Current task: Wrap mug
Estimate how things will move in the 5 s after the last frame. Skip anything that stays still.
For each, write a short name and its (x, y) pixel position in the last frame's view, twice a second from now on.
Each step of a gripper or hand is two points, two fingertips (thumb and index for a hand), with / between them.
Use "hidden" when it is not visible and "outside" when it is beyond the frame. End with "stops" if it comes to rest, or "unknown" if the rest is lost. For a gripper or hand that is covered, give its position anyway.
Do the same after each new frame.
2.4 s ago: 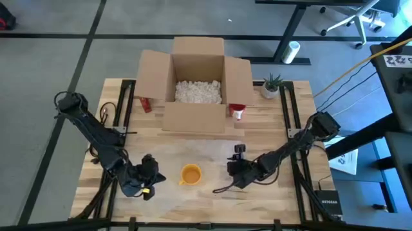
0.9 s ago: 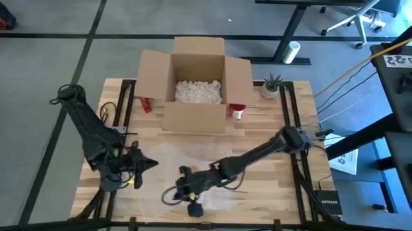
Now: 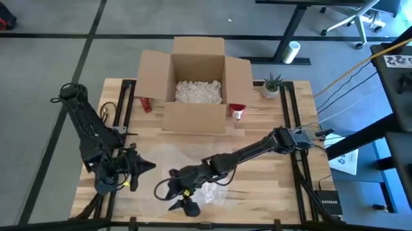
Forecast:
left gripper: (156, 165)/(156, 166) (156, 180)/(156, 182) (154, 189)/(154, 191) (160, 184)/(160, 186) (163, 175)/(163, 176) (160, 177)/(160, 178) (160, 178)/(160, 179) (167, 183)/(166, 185) (177, 181)/(176, 183) (190, 176)/(190, 179) (194, 176)/(194, 179)
right gripper: (171, 210)/(169, 209) (192, 182)/(191, 178) (236, 186)/(236, 178) (239, 172)/(238, 169) (213, 170)/(211, 162) (194, 179)/(192, 167) (190, 181)/(189, 169) (192, 181)/(191, 170) (192, 181)/(191, 171) (194, 182)/(193, 171) (198, 182)/(197, 172)

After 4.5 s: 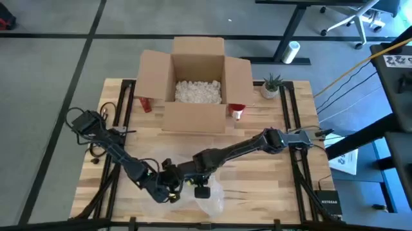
clear bubble wrap sheet: (183, 180) (188, 181) stops
left gripper: (190, 176)/(190, 179) (194, 176)/(194, 179) (187, 189)/(187, 191) (195, 179)/(195, 181) (199, 175)/(199, 178) (197, 176)/(197, 179) (187, 176)/(187, 178) (187, 185)/(187, 187) (196, 179)/(196, 181) (195, 180)/(195, 182) (191, 181)/(191, 183)

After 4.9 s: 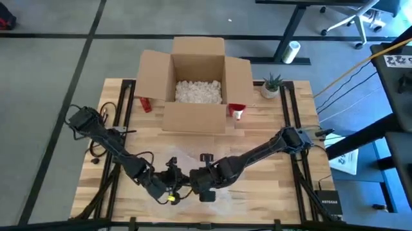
clear bubble wrap sheet: (191, 182) (190, 182) (189, 182) (189, 183) (189, 184) (196, 186) (201, 187) stops
left gripper: (194, 180)/(194, 182) (177, 185)/(177, 187) (163, 171)/(162, 173) (158, 173)/(159, 176) (154, 176)/(155, 180) (174, 181)/(174, 183) (190, 176)/(190, 178) (194, 172)/(194, 174) (199, 171)/(199, 173) (192, 172)/(193, 175) (180, 166)/(180, 171)
right gripper: (198, 186)/(198, 173) (199, 182)/(198, 172) (199, 183)/(198, 173) (199, 183)/(197, 173) (198, 183)/(197, 173) (198, 183)/(197, 173) (198, 185)/(196, 175) (198, 187)/(196, 175) (198, 193)/(196, 180) (201, 190)/(199, 178) (202, 192)/(200, 182)

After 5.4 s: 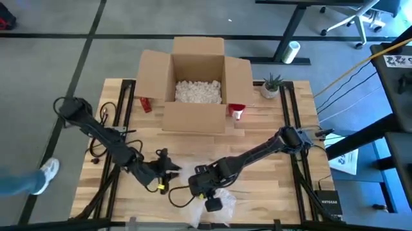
coiled black cable: (102, 130) (101, 126) (101, 123) (57, 77) (13, 84) hidden hidden hidden hidden hidden hidden
left gripper: (182, 168)/(180, 175) (191, 175)/(188, 182) (199, 182)/(197, 189) (196, 185)/(194, 191) (196, 184)/(194, 191) (195, 188)/(193, 195) (194, 194)/(192, 199) (193, 200)/(190, 204) (192, 206)/(190, 211) (198, 198)/(196, 205) (201, 193)/(199, 200)
hand on the right: outside outside (99, 105)/(104, 108) (43, 72)/(51, 74) (9, 83)/(14, 87) (31, 105)/(36, 110) (65, 126)/(70, 131) (84, 146)/(89, 151) (41, 163)/(47, 167) outside outside

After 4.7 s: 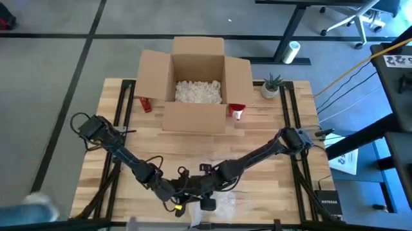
clear bubble wrap sheet: (212, 194) (212, 194) (211, 194) (209, 193) (207, 193) (209, 194) (209, 194) (207, 194) (205, 191) (203, 188) (199, 186)
left gripper: (203, 191)/(201, 199) (199, 194)/(197, 201) (195, 196)/(193, 203) (186, 204)/(186, 210) (193, 199)/(192, 206) (196, 195)/(195, 202) (198, 190)/(198, 197) (198, 188)/(198, 195) (194, 191)/(194, 197) (189, 194)/(188, 200) (189, 197)/(188, 203)
right gripper: (201, 194)/(199, 183) (201, 196)/(199, 184) (201, 197)/(199, 186) (199, 196)/(197, 186) (195, 196)/(194, 186) (196, 198)/(195, 186) (193, 198)/(192, 185) (194, 201)/(193, 187) (195, 197)/(194, 185) (195, 192)/(195, 180) (193, 189)/(193, 178)

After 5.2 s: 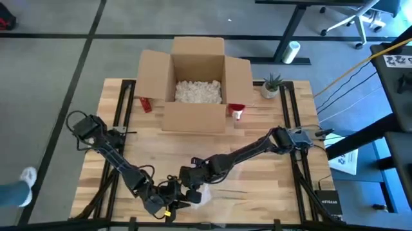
left gripper: (192, 199)/(191, 205) (189, 184)/(189, 191) (190, 181)/(190, 187) (187, 185)/(187, 191) (185, 188)/(185, 193) (190, 180)/(190, 185) (187, 181)/(188, 186) (183, 184)/(184, 189) (178, 187)/(179, 193) (173, 188)/(174, 194) (171, 186)/(172, 191)
hand on the right: outside (11, 110)/(13, 116) (6, 35)/(9, 40) outside outside outside outside outside outside outside outside

